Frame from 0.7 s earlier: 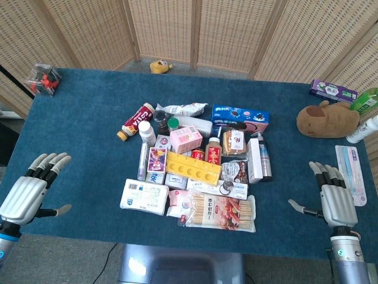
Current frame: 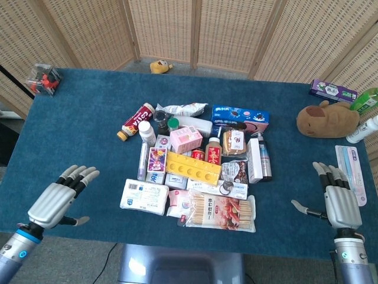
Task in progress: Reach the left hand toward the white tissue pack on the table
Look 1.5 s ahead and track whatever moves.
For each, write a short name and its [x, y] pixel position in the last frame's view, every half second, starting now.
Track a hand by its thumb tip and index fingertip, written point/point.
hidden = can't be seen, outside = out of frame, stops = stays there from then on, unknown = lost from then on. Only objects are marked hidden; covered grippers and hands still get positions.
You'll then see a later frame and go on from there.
left robot hand: [89, 218]/[99, 172] [118, 228]/[136, 186] [128, 224]/[144, 185] [134, 216]/[144, 186]
right robot hand: [292, 201]/[314, 163] [302, 202]/[326, 164] [305, 202]/[330, 165] [306, 201]/[332, 165]

